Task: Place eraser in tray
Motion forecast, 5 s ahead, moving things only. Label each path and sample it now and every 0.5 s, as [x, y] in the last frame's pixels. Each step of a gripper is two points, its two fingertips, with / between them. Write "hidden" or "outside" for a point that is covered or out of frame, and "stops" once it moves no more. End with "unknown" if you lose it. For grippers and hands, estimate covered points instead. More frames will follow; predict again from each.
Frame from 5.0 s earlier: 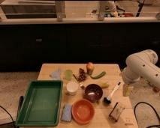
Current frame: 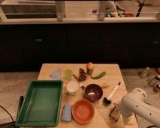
robot's right gripper: [125, 122]/[114, 103] [127, 122]/[116, 104] [128, 123]/[117, 105] [129, 123]/[117, 105] [127, 122]/[118, 103] [125, 121]/[118, 102] [122, 119]/[116, 103] [120, 114]/[118, 108] [120, 112]/[119, 111] [121, 111]/[120, 110] [121, 111]/[120, 110]

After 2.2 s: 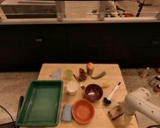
whiteboard eraser: [118, 112] [118, 112] [118, 112] [118, 112] [118, 113] [119, 113] [117, 112] [114, 110] [111, 108] [108, 107] [105, 105]
robot's right gripper: [126, 121]/[119, 102] [124, 121]/[117, 102] [121, 117]/[117, 105] [119, 112]/[119, 110] [120, 112]/[120, 110] [121, 111]/[121, 110] [121, 110]/[120, 109] [117, 109]/[117, 107] [114, 106]/[113, 105] [110, 104]/[109, 103] [102, 101]/[101, 100]

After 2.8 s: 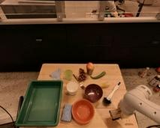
whiteboard eraser: [119, 113] [116, 111] [112, 109] [109, 107] [106, 105] [103, 103] [99, 102] [96, 100] [93, 98] [90, 96] [86, 94]
robot's right gripper: [121, 111]/[120, 110] [120, 110]/[119, 108] [116, 107]/[115, 106] [110, 105]/[109, 103] [105, 102]/[104, 101] [100, 100]/[99, 99] [94, 98]/[93, 97] [91, 96]/[91, 95] [90, 95]/[89, 93] [88, 94]/[86, 91] [89, 93]/[85, 88]

